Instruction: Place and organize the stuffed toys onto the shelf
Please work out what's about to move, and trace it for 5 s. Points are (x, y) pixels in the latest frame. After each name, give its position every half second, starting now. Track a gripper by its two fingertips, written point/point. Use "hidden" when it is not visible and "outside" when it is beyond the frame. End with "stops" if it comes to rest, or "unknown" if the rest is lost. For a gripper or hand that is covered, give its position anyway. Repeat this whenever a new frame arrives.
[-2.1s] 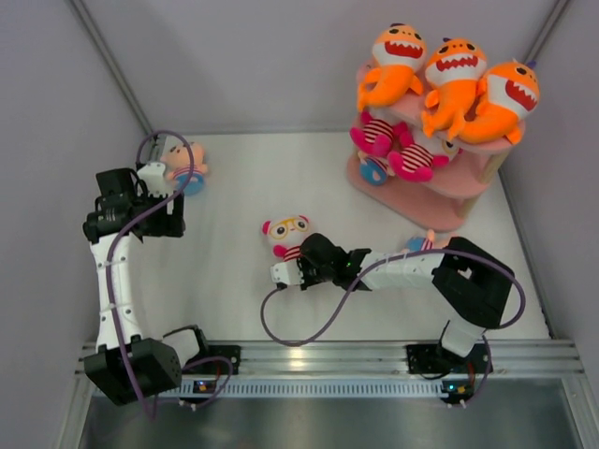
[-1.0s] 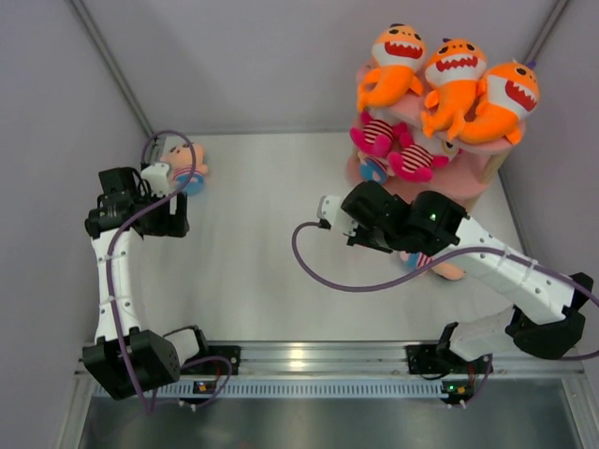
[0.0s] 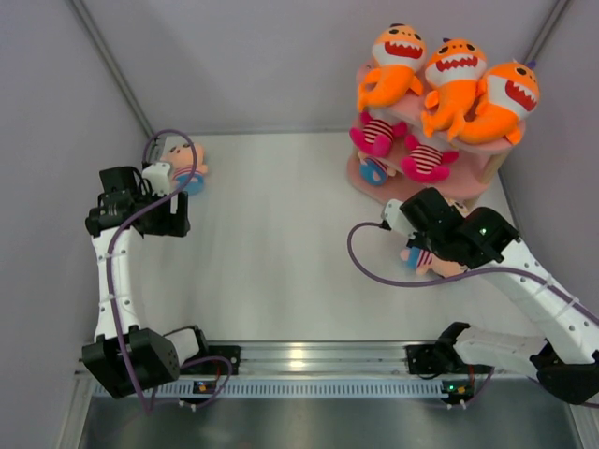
pink panda plush with yellow glasses: (448, 221) (446, 235) (451, 238) (486, 233) (512, 209) (463, 189) (468, 189) (461, 181) (461, 174) (461, 167) (461, 168)
pink striped panda plush: (428, 156) (428, 156) (428, 156) (428, 156) (428, 156) (422, 154) (421, 154) (419, 152) (420, 148) (422, 142) (423, 142)
robot's right gripper: (447, 234)/(448, 233) (449, 250)/(450, 249) (452, 252)/(453, 251) (479, 250)/(479, 249) (504, 229)/(505, 228) (462, 213)/(463, 212) (469, 210)/(469, 209) (459, 203)/(459, 202) (458, 196)/(457, 195) (458, 187)/(458, 183) (457, 196)/(458, 173)

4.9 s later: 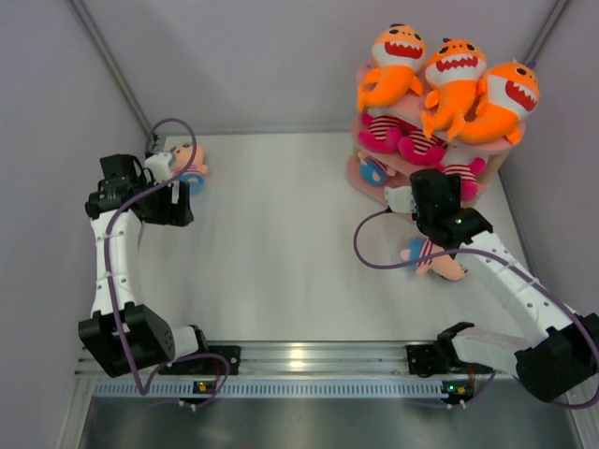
robot's right gripper: (457, 195)/(457, 174) (453, 202)/(458, 173) (408, 180)/(425, 148) (396, 164)/(411, 138) (396, 168)/(409, 144) (403, 157)/(415, 141) (404, 149)/(405, 148) (389, 149)/(398, 140) (378, 166)/(395, 145) (386, 217)/(408, 208) (435, 212)/(452, 216)

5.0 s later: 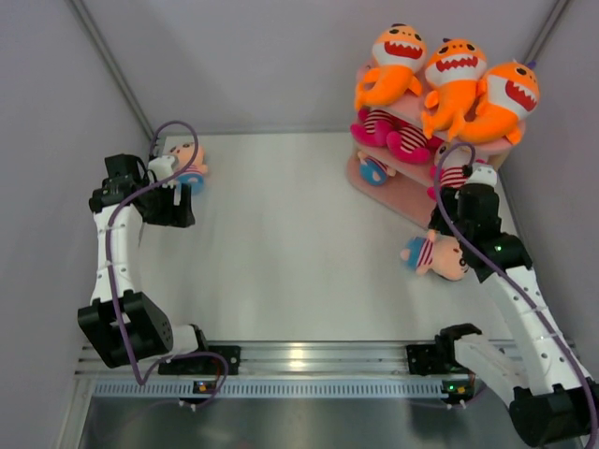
pink panda plush with yellow glasses: (457, 169) (460, 158) (462, 156) (459, 163) stops
boy doll with blue shorts: (435, 257) (435, 257) (435, 257) (435, 257) (435, 257) (413, 245) (387, 220) (401, 200) (407, 192) (412, 185) (412, 186)
robot's left gripper: (167, 217)/(194, 221) (166, 218)/(194, 221) (165, 218)/(193, 221) (165, 218)/(193, 221) (166, 219)/(193, 223) (166, 220)/(193, 224) (166, 220)/(194, 224) (166, 220)/(193, 224) (166, 221)/(193, 225) (167, 222)/(194, 226) (151, 186)/(181, 191)
robot's right gripper: (435, 212)/(452, 216) (430, 185)/(445, 188) (423, 182)/(439, 185) (402, 209)/(424, 208) (399, 248)/(422, 250) (392, 244)/(393, 244) (372, 229)/(373, 228) (392, 210)/(392, 209) (400, 198)/(401, 195) (396, 204)/(403, 187) (369, 199)/(377, 180)

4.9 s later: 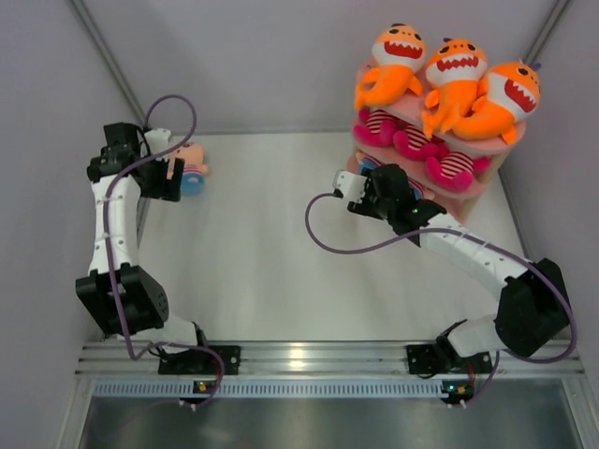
boy doll with blue shorts: (186, 167) (186, 167) (190, 167) (199, 178) (216, 235) (226, 250) (235, 259) (265, 254) (373, 246) (409, 230) (444, 214)
robot's left gripper: (150, 192)/(180, 197) (157, 176)/(182, 181) (182, 186)/(183, 186) (198, 192)/(198, 192) (228, 243)/(228, 243) (228, 258)/(228, 258) (204, 258)/(204, 258) (201, 248)/(201, 248) (202, 230)/(202, 230) stops
robot's right gripper: (371, 200)/(379, 181) (352, 205)/(361, 184) (348, 212)/(356, 191) (337, 220)/(344, 197) (277, 238)/(279, 212) (263, 265)/(260, 242) (255, 281)/(251, 259) (275, 261)/(276, 260) (388, 252)/(389, 251) (432, 245)/(433, 244) (447, 227)/(447, 226)

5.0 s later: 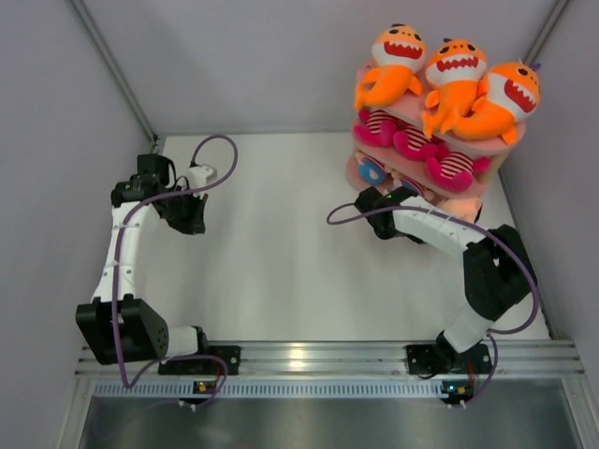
boy doll with blue shorts: (446, 213) (443, 209) (439, 204) (439, 202) (440, 203) (441, 203) (441, 204) (441, 205) (441, 206) (440, 200) (439, 201)
robot's right gripper: (446, 227)/(447, 225) (435, 217)/(435, 215) (436, 217)/(436, 216) (440, 208)/(441, 207) (432, 219)/(440, 206) (425, 223)/(438, 206) (417, 226)/(438, 203) (395, 233)/(417, 213) (418, 237)/(430, 234) (418, 223)/(429, 223) (408, 216)/(434, 216)

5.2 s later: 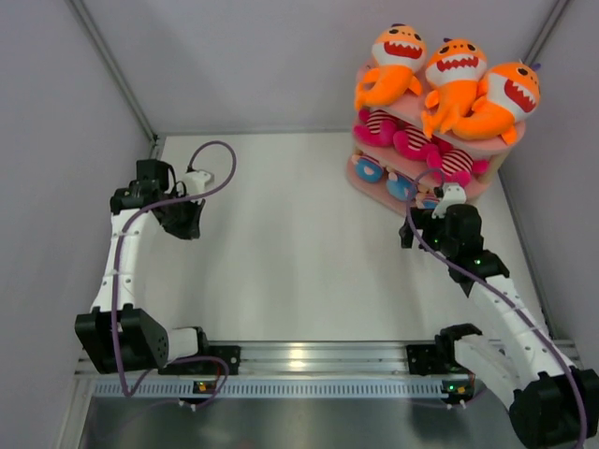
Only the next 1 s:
robot's left gripper: (198, 235)/(198, 235) (173, 256)/(205, 266) (162, 267)/(198, 276)
robot's right gripper: (402, 230)/(435, 229) (427, 243)/(462, 256) (438, 241)/(472, 256)

